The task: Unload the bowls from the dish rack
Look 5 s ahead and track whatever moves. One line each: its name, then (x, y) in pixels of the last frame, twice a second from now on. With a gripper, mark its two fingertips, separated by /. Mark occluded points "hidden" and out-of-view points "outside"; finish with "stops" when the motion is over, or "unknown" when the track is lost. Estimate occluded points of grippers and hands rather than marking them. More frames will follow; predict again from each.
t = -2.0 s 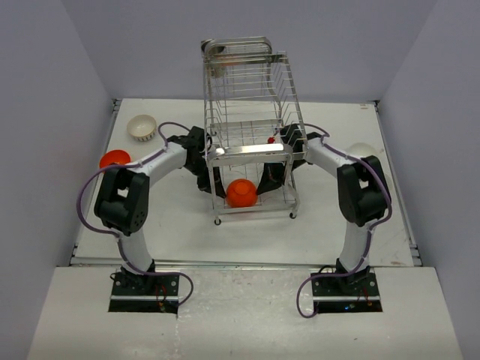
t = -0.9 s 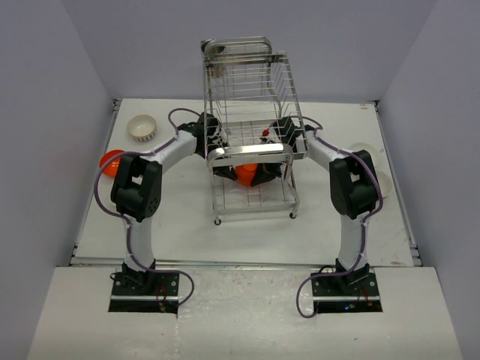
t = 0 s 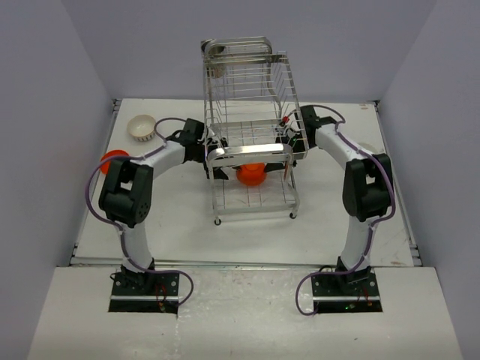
robot's left gripper: (229, 177)/(240, 169) (235, 174)/(244, 163) (233, 173)/(243, 162) (230, 176)/(241, 163) (234, 175)/(246, 163) (231, 171)/(244, 161) (236, 176)/(250, 165) (240, 174)/(253, 164) (240, 169)/(253, 159) (245, 165)/(254, 157) (249, 164)/(256, 157)
robot's right gripper: (265, 171)/(265, 171) (264, 165)/(264, 165) (270, 165)/(270, 165) (271, 165)/(271, 165) (270, 165)/(270, 165) (270, 164)/(270, 164) (271, 163)/(271, 163) (271, 161)/(271, 161) (271, 162)/(271, 162) (273, 162)/(273, 162) (275, 163)/(275, 163)

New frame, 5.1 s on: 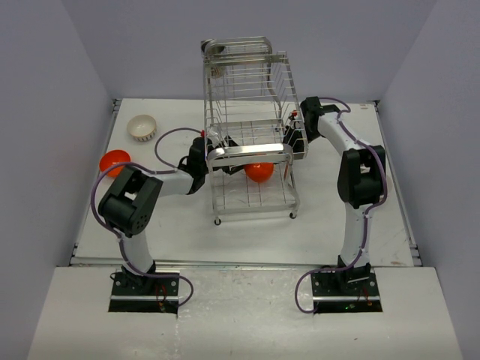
orange bowl: (259, 167) (259, 167) (260, 168) (260, 169) (259, 168) (254, 164) (215, 138) (152, 157) (132, 161) (119, 162) (115, 160)
robot's left gripper: (249, 163)/(256, 156) (254, 160)/(258, 155) (258, 157)/(260, 153) (259, 158)/(260, 156) (261, 158)/(261, 157) (259, 155)/(259, 155) (225, 129)/(225, 128) (158, 146)/(160, 146) (132, 159)/(134, 158) (126, 160)/(128, 160) (124, 153)/(125, 153)
robot's right gripper: (275, 163)/(275, 163) (275, 163)/(275, 163) (275, 163)/(275, 163) (275, 164)/(275, 164) (275, 168)/(275, 168) (276, 166)/(276, 166) (277, 161)/(277, 161) (284, 156)/(284, 156) (288, 154)/(288, 154) (289, 155)/(289, 155) (290, 159)/(290, 159)

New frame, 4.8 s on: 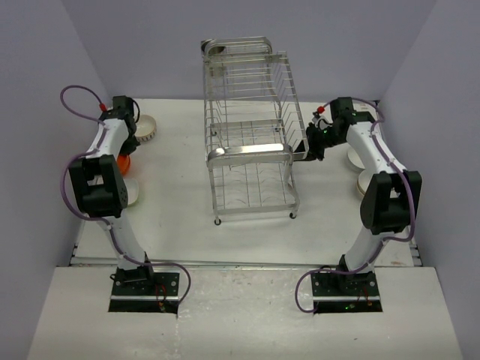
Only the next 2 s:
robot's left gripper: (124, 155)/(125, 155) (125, 155)/(126, 154) (118, 159)/(127, 156) (109, 154)/(130, 146) (111, 150)/(133, 139)

